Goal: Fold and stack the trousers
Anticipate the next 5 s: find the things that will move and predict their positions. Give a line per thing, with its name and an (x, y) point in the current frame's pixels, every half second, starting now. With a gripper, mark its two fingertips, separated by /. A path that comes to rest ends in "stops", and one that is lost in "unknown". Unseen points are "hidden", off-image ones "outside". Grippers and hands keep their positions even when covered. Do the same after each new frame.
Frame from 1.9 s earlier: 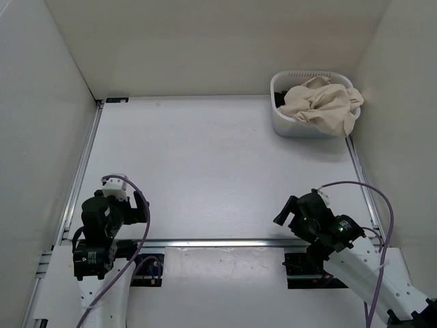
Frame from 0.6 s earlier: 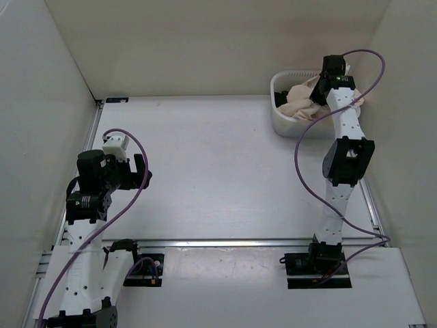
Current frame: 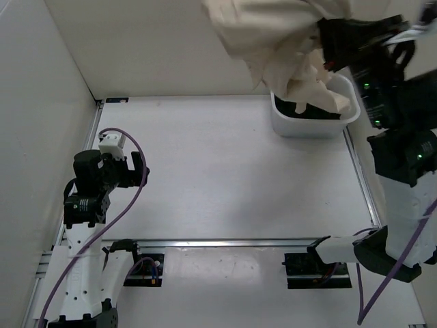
beige trousers: (287, 44) (242, 151) (229, 160) (216, 168) (193, 171) (184, 177) (185, 177) (192, 179) (227, 186) (246, 190) (245, 190)
robot's left gripper: (125, 167)/(148, 169) (103, 154)/(130, 152) (125, 162)/(148, 162) (153, 182)/(171, 183) (115, 172)/(137, 167) (118, 177)/(140, 172) (143, 209)/(162, 207) (140, 195)/(141, 195) (115, 170)/(128, 168) (169, 195)/(187, 199) (186, 204)/(187, 204)
robot's right gripper: (315, 12)/(315, 12) (205, 89)/(226, 88) (235, 166)/(258, 161) (263, 207)/(264, 207) (165, 153)/(170, 147) (183, 136)/(202, 128) (187, 159)/(197, 157) (222, 142)/(222, 142) (261, 196)/(285, 202) (268, 163)/(293, 169) (264, 184)/(273, 185)

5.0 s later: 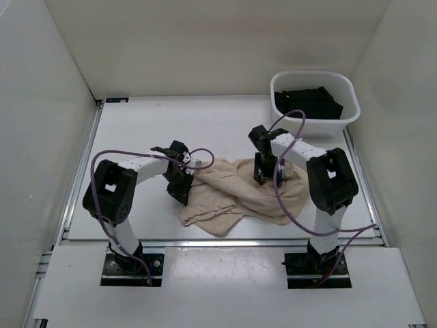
beige trousers: (246, 191) (217, 162) (209, 165) (213, 176) (213, 176) (220, 178) (247, 185) (256, 187) (256, 187) (256, 187) (267, 185)
robot's left gripper: (186, 204)/(187, 204) (114, 149)/(114, 149) (85, 179)/(90, 176) (85, 214)/(107, 204) (92, 221)/(111, 208) (101, 202)/(101, 202) (68, 182)/(81, 175) (119, 194)/(140, 188) (86, 181)/(105, 168) (88, 187)/(108, 174) (86, 174)/(106, 162)
robot's right gripper: (262, 183)/(276, 184) (244, 126)/(244, 126) (286, 178)/(307, 192) (301, 193)/(320, 210) (294, 198)/(309, 215) (308, 202)/(308, 203) (343, 169)/(352, 181) (286, 165)/(310, 173) (166, 187)/(181, 171) (159, 199)/(169, 188) (190, 154)/(190, 154)

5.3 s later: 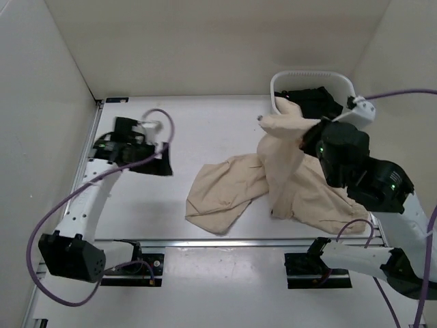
beige trousers: (281, 181) (277, 192) (275, 186) (259, 172) (246, 167) (246, 167) (245, 168) (240, 166) (230, 155) (227, 165) (224, 180)
robot's left gripper: (152, 170)/(172, 173) (185, 195)/(202, 207) (193, 168)/(193, 168) (152, 128)/(173, 131) (104, 175)/(124, 167) (131, 205)/(151, 199) (144, 192)/(150, 191) (100, 165)/(102, 165) (79, 163)/(80, 162) (82, 193)/(84, 191) (67, 233)/(86, 215)
robot's right gripper: (303, 127)/(303, 127) (310, 155)/(310, 155) (290, 151)/(290, 151) (200, 153)/(200, 153) (149, 185)/(166, 174) (292, 196)/(309, 215) (310, 212)/(322, 233) (318, 218)/(318, 218) (320, 181)/(320, 181) (318, 217)/(318, 217) (321, 212)/(334, 229)

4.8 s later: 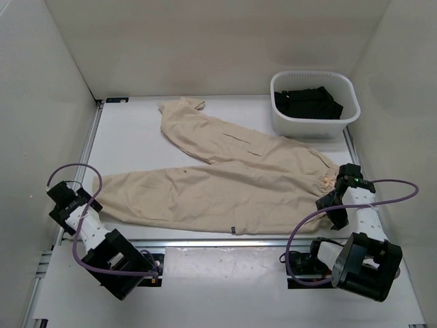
beige trousers: (224, 180) (224, 180) (223, 180) (222, 180) (222, 181) (221, 184) (218, 192) (218, 192) (218, 192) (215, 189) (214, 190)
robot's left gripper: (75, 227)/(92, 212) (59, 207)/(79, 191) (94, 197)/(112, 189) (84, 196)/(104, 188) (131, 110)/(152, 109) (157, 130)/(169, 131) (140, 164)/(160, 165) (152, 124)/(171, 124) (161, 139)/(162, 139) (87, 126)/(92, 125) (81, 170)/(101, 162)
robot's right gripper: (321, 213)/(333, 228) (327, 196)/(340, 212) (314, 210)/(314, 211) (311, 224)/(313, 227) (328, 158)/(342, 175) (319, 171)/(329, 182) (322, 180)/(326, 184) (321, 159)/(335, 172) (322, 172)/(322, 172) (327, 163)/(327, 163) (322, 169)/(322, 169)

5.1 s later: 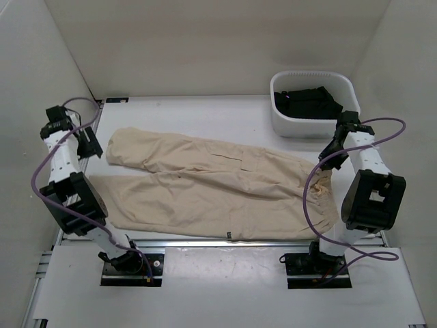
beige trousers: (214, 190) (214, 190) (210, 186) (204, 186) (201, 202) (201, 202) (201, 202) (201, 202) (196, 193) (201, 201) (201, 195)
robot's left gripper: (80, 165)/(100, 156) (112, 129)/(130, 124) (129, 137)/(129, 137) (68, 134)/(68, 133) (90, 217)/(96, 212) (77, 231)/(96, 215) (85, 245)/(105, 229) (95, 224)/(96, 223) (55, 159)/(56, 159) (80, 233)/(81, 232) (63, 204)/(64, 203)
robot's right gripper: (322, 169)/(322, 169) (322, 168)/(322, 168) (322, 163)/(322, 163) (324, 154)/(324, 154) (322, 188)/(322, 188) (323, 187)/(323, 187) (321, 186)/(321, 186) (319, 181)/(319, 181) (321, 144)/(321, 144) (322, 191)/(322, 191) (325, 163)/(325, 163)

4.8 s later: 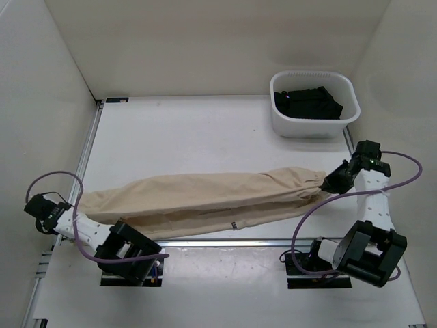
beige trousers: (201, 202) (199, 185) (195, 194) (204, 199) (210, 202) (210, 202) (210, 202) (210, 202) (210, 202) (210, 202) (206, 203)
robot's left gripper: (76, 228)/(77, 227) (51, 164)/(53, 163) (62, 184)/(63, 183) (86, 232)/(88, 230) (61, 244)/(75, 225) (76, 226)/(88, 209) (99, 237)/(107, 230) (82, 229)/(98, 214) (79, 216)/(94, 201) (95, 223)/(103, 215) (81, 203)/(81, 202)
robot's right gripper: (322, 187)/(322, 187) (330, 130)/(330, 130) (330, 155)/(330, 155) (330, 206)/(330, 206) (338, 189)/(346, 204) (299, 180)/(309, 187) (284, 184)/(294, 190) (284, 187)/(294, 193) (283, 188)/(292, 194) (284, 189)/(293, 194) (285, 197)/(295, 202)

